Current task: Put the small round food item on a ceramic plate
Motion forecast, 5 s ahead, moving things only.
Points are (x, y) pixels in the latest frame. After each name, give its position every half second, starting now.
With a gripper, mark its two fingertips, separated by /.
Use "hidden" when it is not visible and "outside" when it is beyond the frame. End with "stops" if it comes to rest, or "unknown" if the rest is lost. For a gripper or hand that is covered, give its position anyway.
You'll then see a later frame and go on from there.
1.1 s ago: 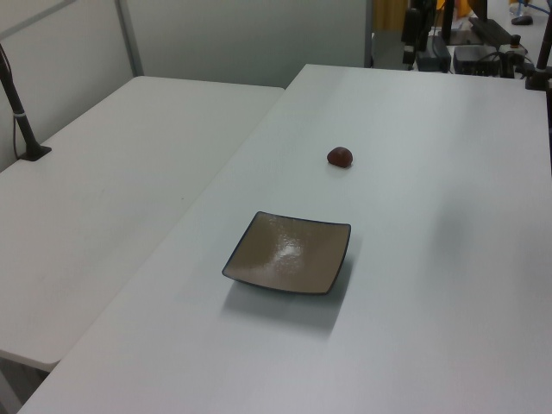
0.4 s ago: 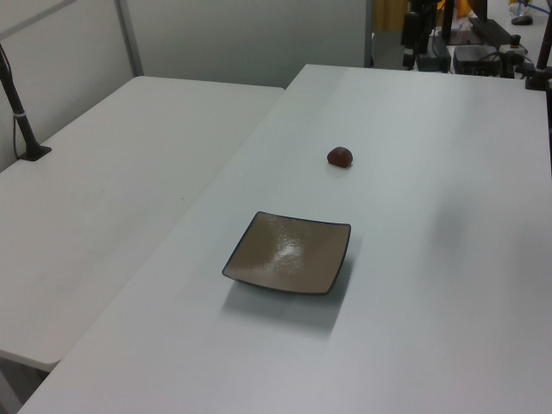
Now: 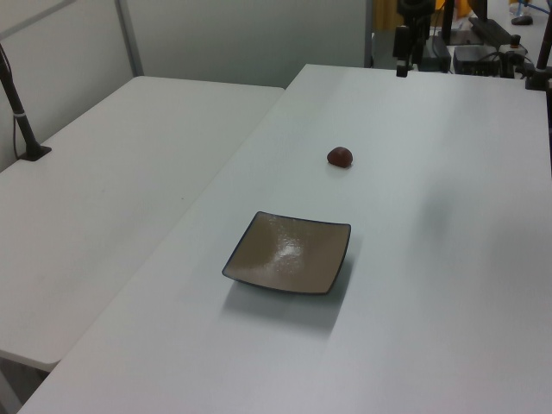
small round reddish-brown food item: (340, 157) (340, 157) (340, 157) (340, 157) (340, 157) (340, 156) (341, 136) (344, 100) (345, 103) (335, 145) (303, 205)
gripper: (416, 64)/(403, 77) (383, 62)/(366, 75) (359, 95)/(341, 110) (348, 125)/(332, 142) (347, 146)/(332, 165) (345, 155)/(337, 166) (340, 154)/(336, 158) (345, 106)/(343, 109) (345, 109)/(343, 112) (336, 150)/(334, 154) (304, 208)/(302, 214)

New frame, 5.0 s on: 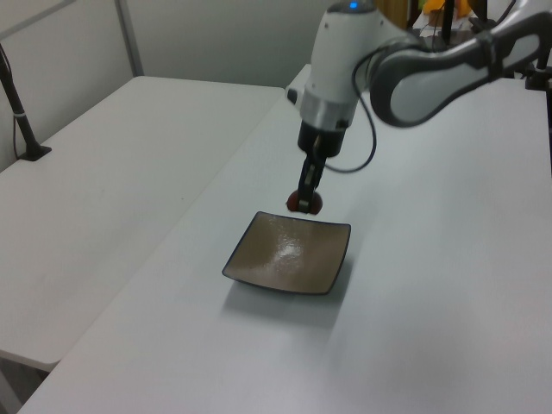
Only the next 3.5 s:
small round reddish-brown food item: (304, 202) (292, 237) (290, 253) stops
gripper: (307, 203)/(305, 209) (292, 241)/(290, 247) (291, 256)/(289, 266) (295, 244)/(288, 272) (290, 200)/(281, 225) (359, 90)/(345, 110) (424, 47)/(406, 62) (421, 57)/(412, 73)

